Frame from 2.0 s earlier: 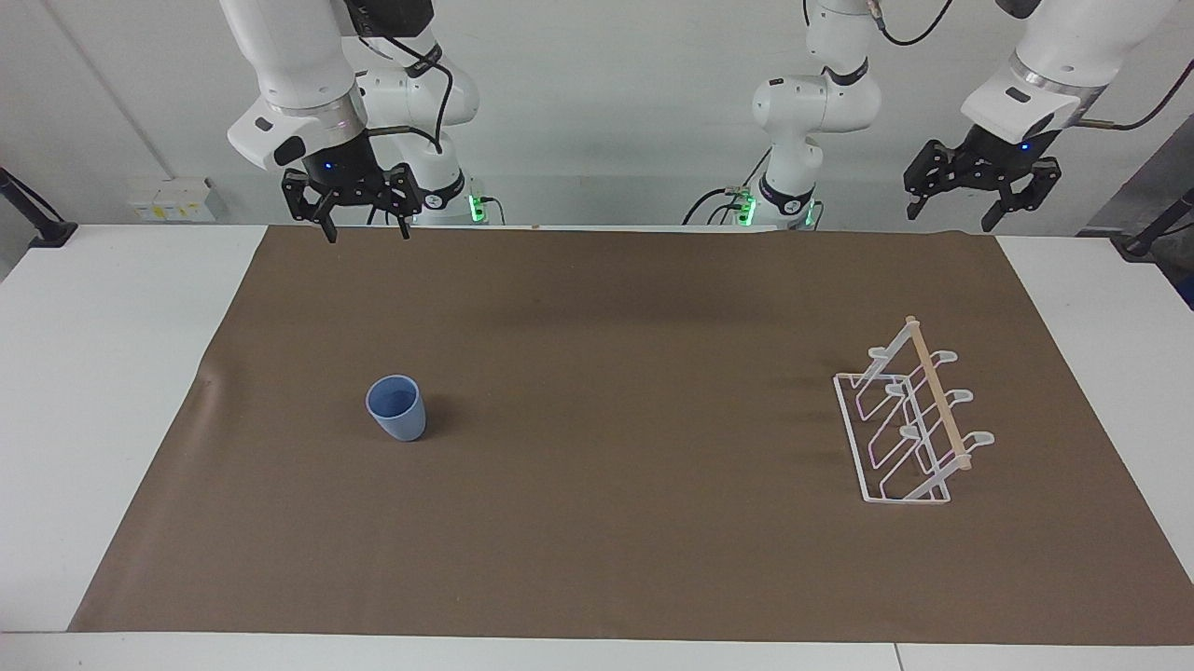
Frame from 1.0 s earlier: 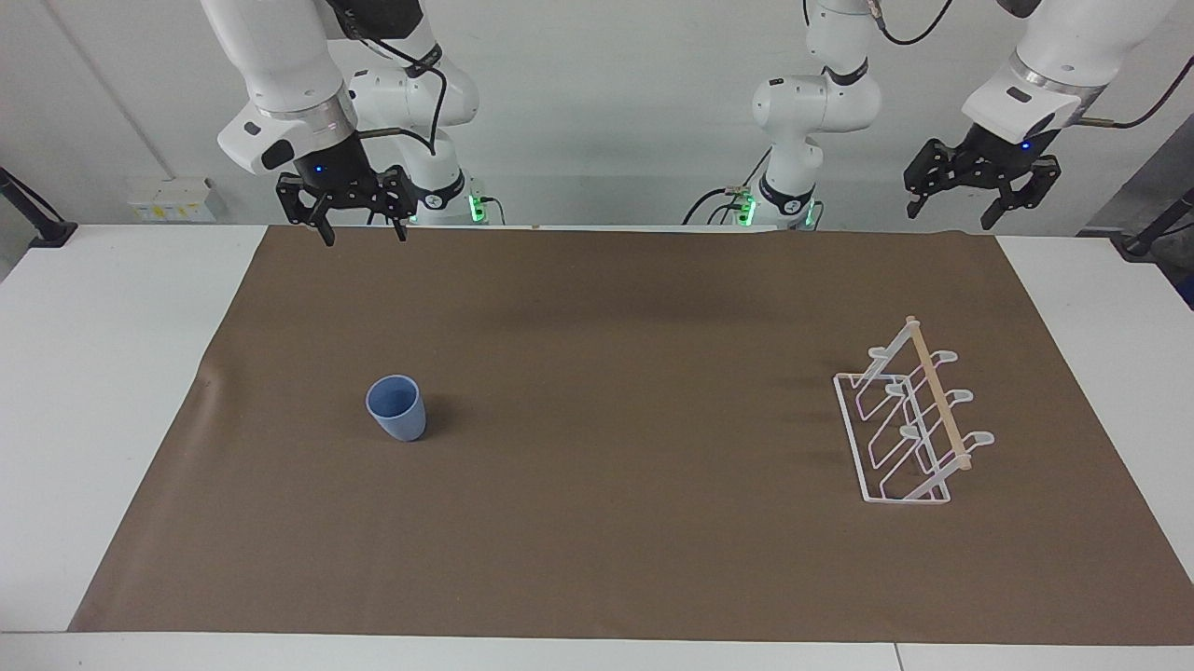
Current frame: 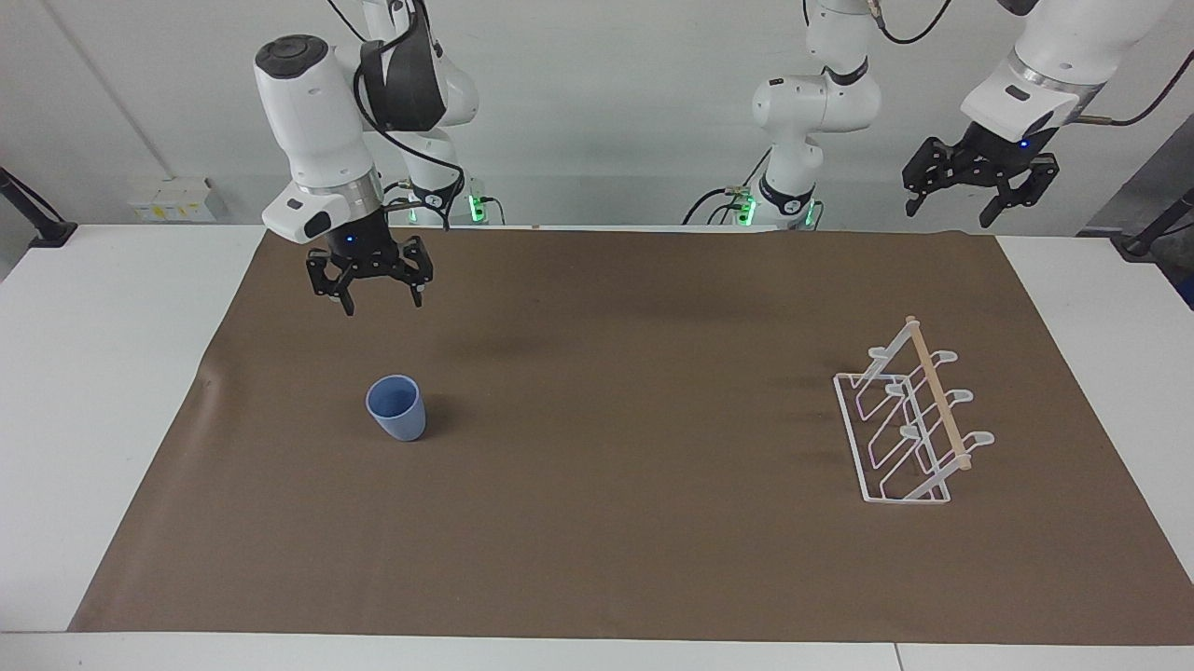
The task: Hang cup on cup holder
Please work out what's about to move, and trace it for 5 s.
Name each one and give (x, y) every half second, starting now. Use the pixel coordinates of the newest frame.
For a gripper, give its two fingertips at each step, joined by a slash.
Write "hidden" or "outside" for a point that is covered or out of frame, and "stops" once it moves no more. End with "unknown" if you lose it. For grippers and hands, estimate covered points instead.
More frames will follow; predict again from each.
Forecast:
blue plastic cup: (397, 406) (397, 406) (397, 406) (397, 406) (397, 408) (387, 400) (365, 366) (352, 335) (423, 304) (508, 270) (569, 242)
robot's left gripper: (915, 210)/(984, 219) (915, 210)/(984, 219) (915, 210)/(983, 219) (915, 209)/(984, 218) (914, 209)/(983, 218) (914, 209)/(983, 218) (914, 208)/(983, 217) (918, 206)/(986, 214) (917, 205)/(985, 215) (883, 198)/(945, 233) (838, 186)/(885, 236)
robot's right gripper: (354, 312)/(416, 304) (368, 357)/(426, 350) (397, 393)/(453, 386) (405, 407)/(451, 401) (420, 407)/(423, 407) (418, 402)/(421, 401) (388, 364)/(392, 364) (383, 317)/(388, 317) (473, 280)/(476, 279) (544, 244)/(546, 242) (640, 217)/(642, 216)

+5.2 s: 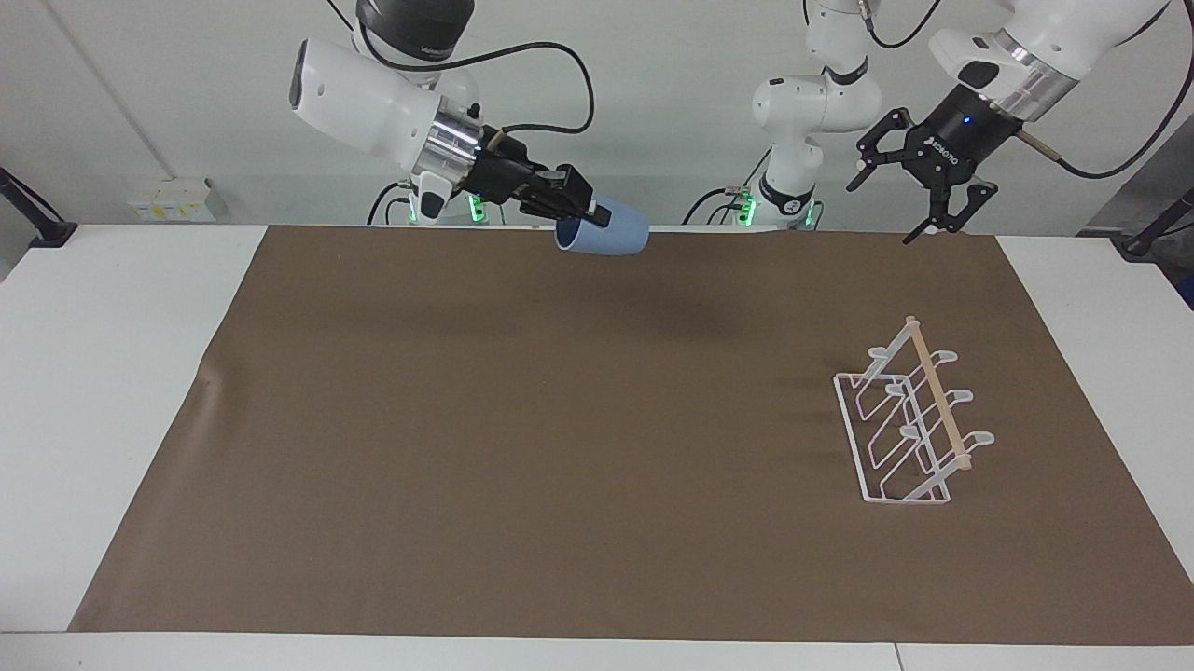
blue plastic cup: (603, 227) (681, 203) (707, 199) (715, 199) (716, 199) (716, 199) (716, 199) (713, 198) (711, 198) (742, 219) (784, 238)
robot's left gripper: (802, 182)/(838, 234) (782, 204)/(808, 253) (768, 205)/(793, 252) (764, 197)/(791, 243) (735, 187)/(754, 232) (723, 185)/(741, 230) (720, 192)/(736, 229) (715, 191)/(731, 228) (712, 190)/(728, 227) (760, 217)/(780, 251) (848, 239)/(871, 268)
robot's right gripper: (669, 210)/(671, 211) (674, 208)/(675, 210) (706, 209)/(706, 210) (705, 206)/(705, 207) (706, 207)/(706, 209) (708, 206)/(709, 207) (708, 205)/(709, 207) (704, 205)/(707, 211) (699, 203)/(704, 214) (696, 199)/(702, 214) (687, 217)/(708, 211)

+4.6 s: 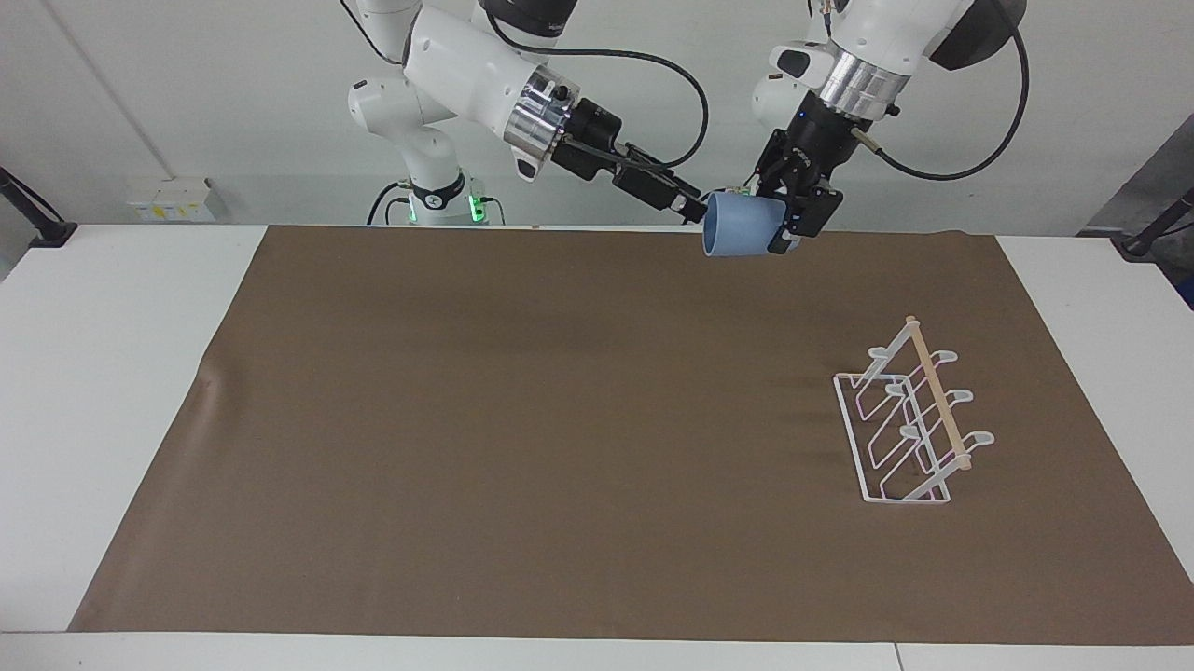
blue plastic cup: (748, 224) (792, 242) (879, 331) (928, 355) (928, 361) (916, 379) (914, 391) (913, 397) (917, 400) (922, 406) (929, 413)
robot's left gripper: (772, 221)/(792, 255) (864, 243)/(888, 272) (905, 310)/(915, 346) (954, 327)/(965, 365) (941, 338)/(954, 375) (935, 362)/(948, 397) (932, 371)/(945, 407) (929, 374)/(940, 409) (937, 374)/(947, 410) (940, 380)/(948, 415) (953, 392)/(962, 427)
robot's right gripper: (696, 199)/(703, 213) (681, 224)/(707, 214) (606, 257)/(651, 247) (507, 252)/(553, 243) (426, 257)/(484, 251) (401, 264)/(470, 259) (365, 276)/(435, 274) (372, 284)/(442, 282) (375, 294)/(444, 291) stops

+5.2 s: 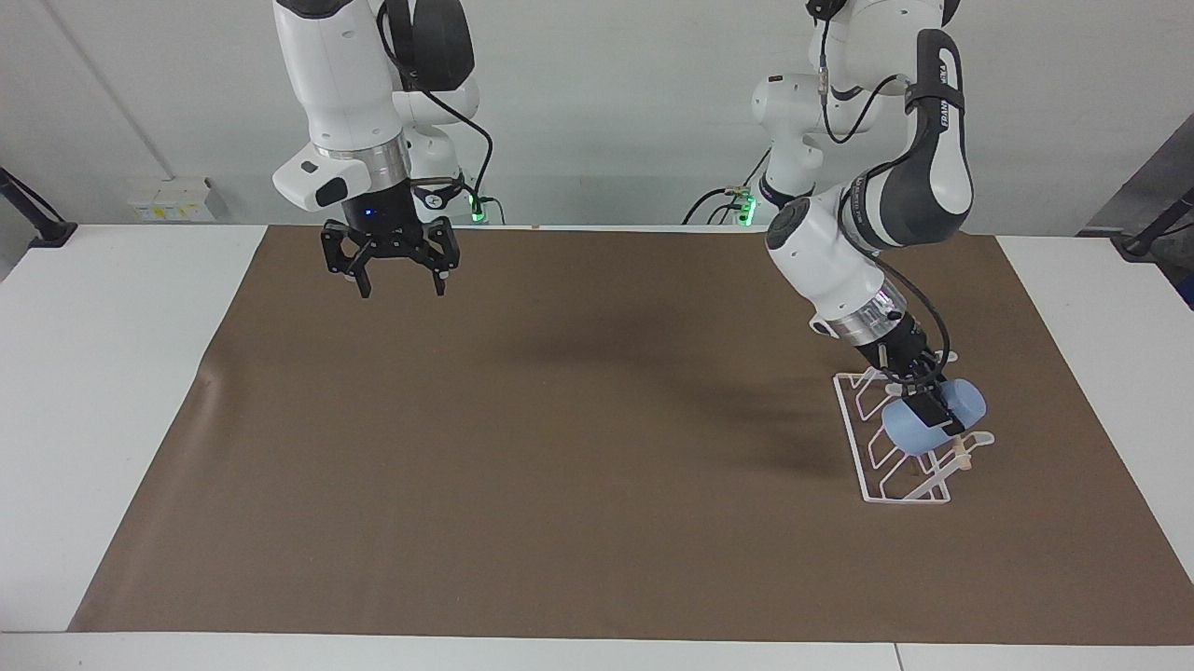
blue plastic cup: (931, 416) (897, 438) (884, 446) stops
robot's left gripper: (952, 393)/(961, 428) (952, 391)/(961, 428) (953, 379)/(967, 422) (912, 314)/(951, 352) (887, 243)/(945, 275) (864, 219)/(930, 237) (874, 215)/(941, 231) (880, 221)/(948, 237) (882, 225)/(950, 241) (879, 224)/(947, 240) (894, 227)/(961, 240)
robot's right gripper: (369, 293)/(438, 291) (369, 292)/(438, 290) (369, 292)/(437, 290) (369, 292)/(437, 290) (369, 292)/(438, 290) (369, 292)/(438, 290) (369, 292)/(438, 290) (363, 292)/(431, 291) (351, 293)/(419, 293) (352, 292)/(420, 292) (358, 267)/(424, 268)

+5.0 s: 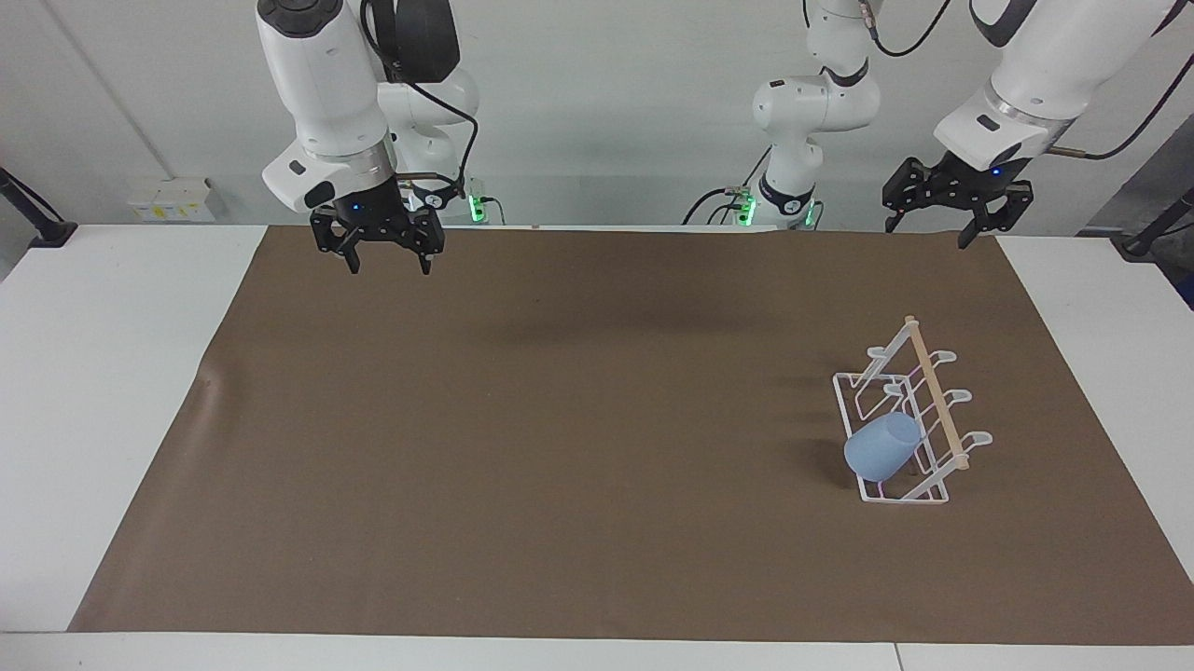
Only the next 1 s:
robot's right gripper: (358, 267)/(424, 268) (357, 265)/(423, 266) (334, 265)/(399, 269)

